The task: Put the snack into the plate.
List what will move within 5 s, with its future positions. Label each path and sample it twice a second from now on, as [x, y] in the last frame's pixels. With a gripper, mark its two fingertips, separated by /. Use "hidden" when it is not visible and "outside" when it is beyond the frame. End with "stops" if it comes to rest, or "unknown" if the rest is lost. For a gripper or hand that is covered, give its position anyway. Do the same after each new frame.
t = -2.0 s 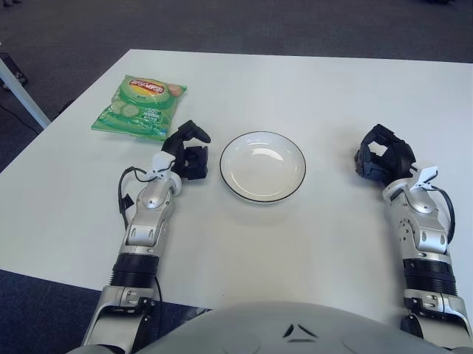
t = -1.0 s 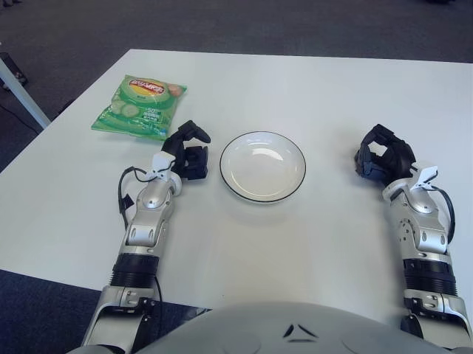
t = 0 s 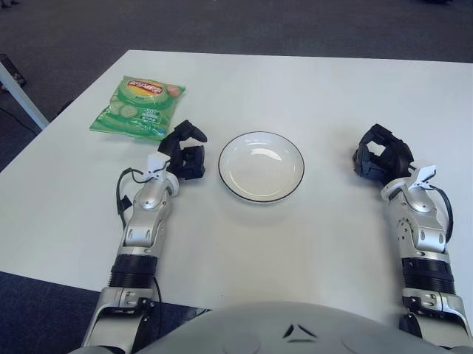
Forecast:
left gripper: [202, 147]/[205, 141] [192, 149]/[194, 141] [185, 150]/[183, 139] [178, 141]/[174, 124] [168, 131]/[163, 111] [157, 123]/[151, 101] [151, 119]/[144, 95] [140, 119]/[136, 89] [118, 118]/[122, 79] [112, 116]/[117, 76] [118, 117]/[124, 81]
right gripper: [360, 148]/[361, 143] [356, 146]/[358, 140] [355, 142]/[356, 137] [352, 139]/[354, 134] [351, 137]/[353, 132] [351, 137]/[353, 132] [350, 137]/[352, 132] [349, 138]/[350, 133] stops

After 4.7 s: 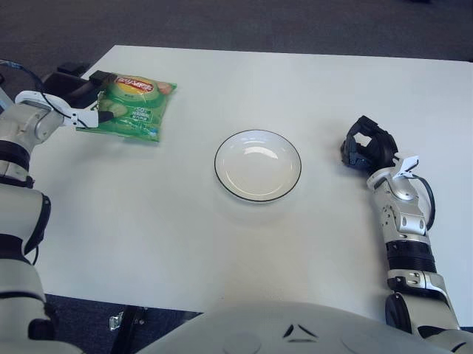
left gripper: [113, 115]/[117, 77] [121, 119]/[129, 83] [129, 122]/[142, 89] [137, 126]/[152, 95] [135, 126]/[150, 96] [135, 126]/[150, 96] [136, 126]/[150, 96] [139, 123]/[151, 90] [155, 109]/[154, 66] [165, 111]/[165, 63] [164, 111]/[162, 64]

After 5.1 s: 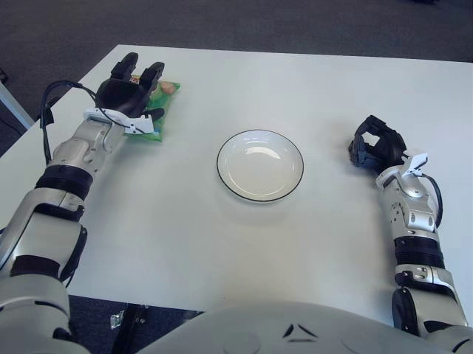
green bag of chips: [132, 107] [132, 108] [133, 109] [136, 111] [145, 117] [160, 131] [170, 145] [174, 151] [172, 151] stops
left gripper: [163, 111]/[161, 65] [157, 118]/[156, 75] [150, 126]/[151, 84] [151, 126]/[153, 92] [163, 121]/[167, 98] [175, 136]/[186, 111] [181, 149]/[197, 122] [183, 154]/[197, 121] [183, 143]/[179, 102] [191, 142]/[172, 98] [201, 149]/[175, 108]

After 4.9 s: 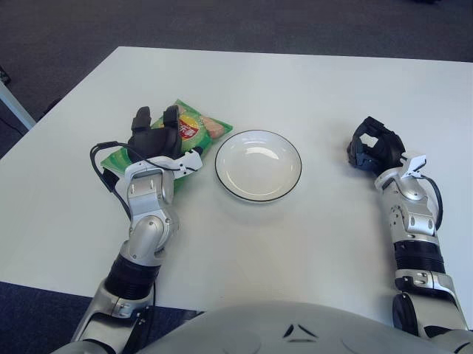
green bag of chips: [170, 150] [166, 148] [163, 147] [159, 145] [153, 140] [146, 135] [145, 130] [143, 130] [140, 132] stops
left gripper: [201, 149]/[175, 108] [203, 150]/[176, 109] [204, 151]/[176, 111] [206, 152]/[177, 112] [197, 142]/[172, 109] [188, 133]/[167, 105] [182, 132]/[171, 111] [177, 135]/[171, 115] [170, 135]/[168, 115] [166, 132]/[165, 112] [171, 125]/[170, 103]

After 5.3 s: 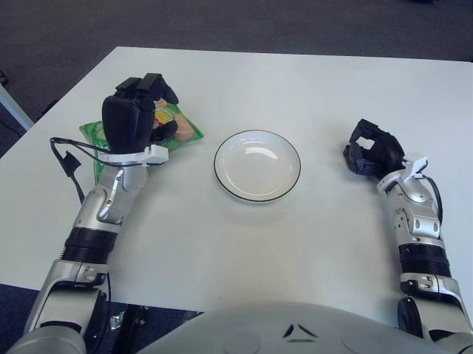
green bag of chips: [139, 135] [139, 135] [139, 135] [139, 135] [139, 135] [138, 132] [138, 123] [140, 116] [137, 113] [136, 111] [146, 106]
left gripper: [176, 125]/[177, 102] [181, 131]/[186, 111] [173, 132]/[164, 109] [170, 136]/[143, 102] [167, 138]/[134, 100] [163, 138]/[132, 101] [160, 136]/[134, 97] [159, 129]/[135, 94] [155, 126]/[132, 95] [151, 124]/[129, 94] [157, 119]/[141, 89]

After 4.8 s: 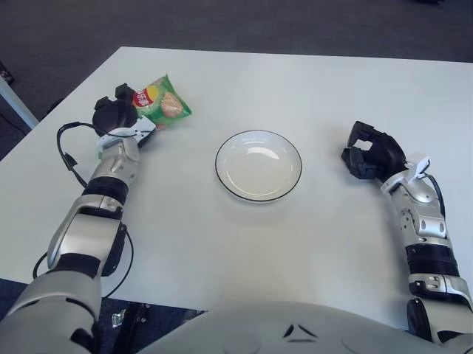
green bag of chips: [139, 111] [157, 99] [171, 80] [196, 69] [223, 65] [255, 83] [267, 101] [271, 119] [270, 136] [269, 147] [266, 153]
left gripper: [153, 124]/[132, 93] [164, 113]/[155, 82] [177, 97]/[171, 59] [198, 91]/[197, 48] [220, 90]/[224, 41] [242, 106]/[255, 58] [253, 120]/[271, 76] [257, 136]/[276, 97] [255, 149]/[277, 116] [252, 157]/[277, 128] [247, 164]/[275, 133]

